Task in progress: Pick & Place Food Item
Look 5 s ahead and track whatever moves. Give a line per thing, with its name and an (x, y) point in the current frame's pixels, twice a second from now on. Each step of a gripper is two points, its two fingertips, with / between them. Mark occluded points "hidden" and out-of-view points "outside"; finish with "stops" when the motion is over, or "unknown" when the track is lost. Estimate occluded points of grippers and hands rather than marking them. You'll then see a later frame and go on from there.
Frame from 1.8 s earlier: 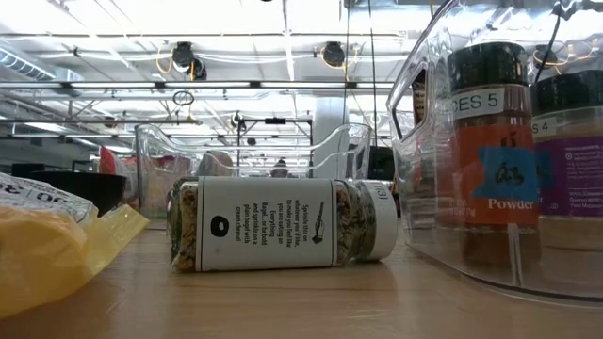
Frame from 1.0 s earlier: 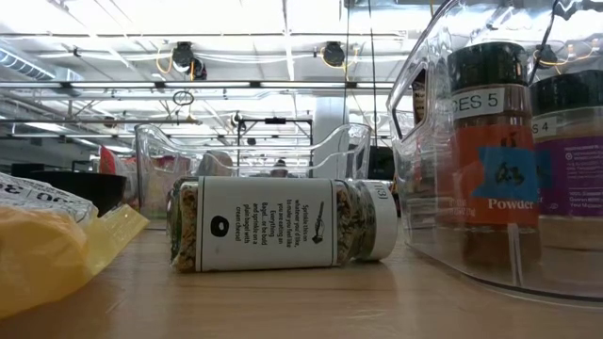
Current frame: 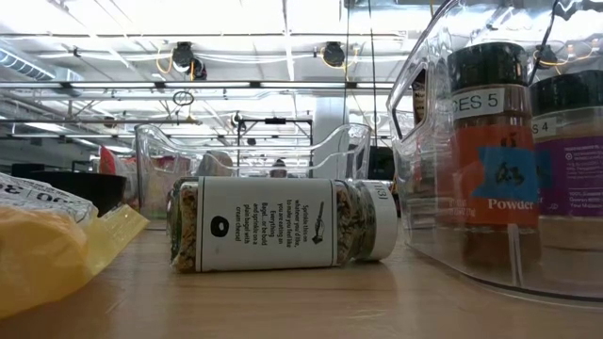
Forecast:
robot's right gripper: outside outside outside outside outside outside outside outside outside outside outside/(300, 4)

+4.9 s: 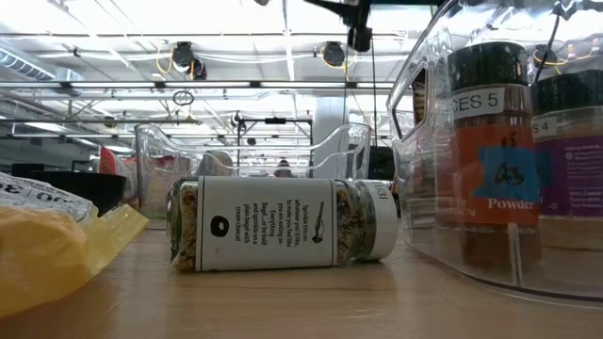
small glass saffron jar: (263, 0) (271, 3) (278, 7) (284, 11) (285, 11) (284, 11) (283, 11) stops
robot's left gripper: outside (292, 7)/outside (295, 10)/(295, 0) (305, 20)/(306, 12) (306, 20)/(307, 13) (305, 22)/(306, 16) (305, 23)/(306, 17) (306, 23)/(308, 16) (309, 21)/(311, 14) (308, 17)/(311, 9) (298, 5)/outside
robot's right gripper: outside outside/(289, 19) outside/(287, 12) outside/(289, 22) outside/(289, 26) outside/(289, 21) outside/(289, 19) outside/(289, 19) outside/(288, 13) outside/(288, 9) outside/(291, 14)

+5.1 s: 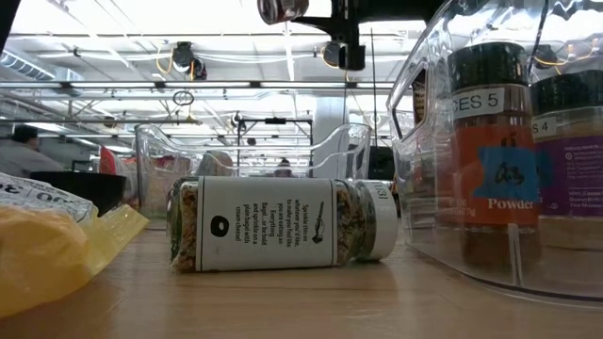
small glass saffron jar: (283, 7) hidden hidden hidden hidden hidden (579, 58) (575, 160) (569, 202) (578, 207) (578, 207)
robot's right gripper: outside/(291, 14) outside/(293, 23) outside outside outside outside outside/(538, 21) (600, 126)/(536, 145) (581, 148)/(521, 162) (601, 106)/(524, 136) outside/(401, 1)

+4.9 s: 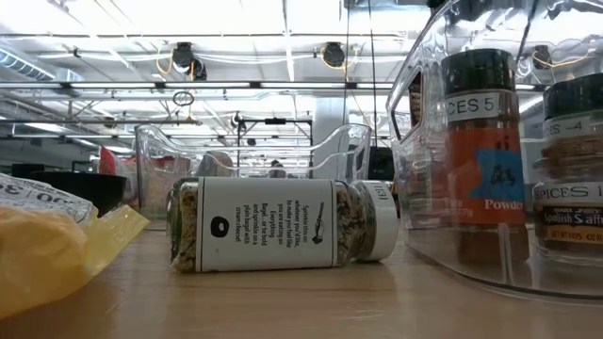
robot's right gripper: outside/(444, 33) outside outside outside outside outside (524, 67)/(491, 78) (572, 133)/(527, 140) (593, 182)/(546, 183) (563, 200)/(528, 197) (556, 200)/(528, 199)

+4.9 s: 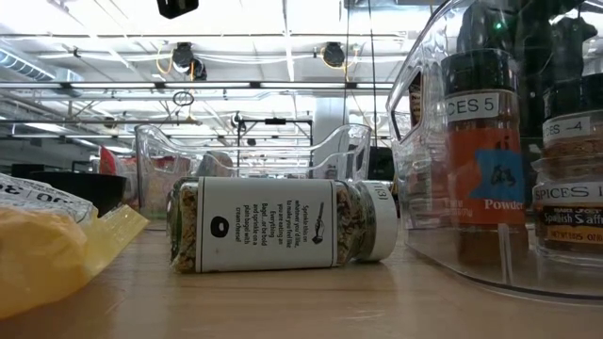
robot's right gripper: (556, 200)/(528, 198) (560, 200)/(530, 199) (577, 224)/(545, 222) (559, 222)/(556, 222) (482, 131)/(482, 132) outside outside outside outside outside outside

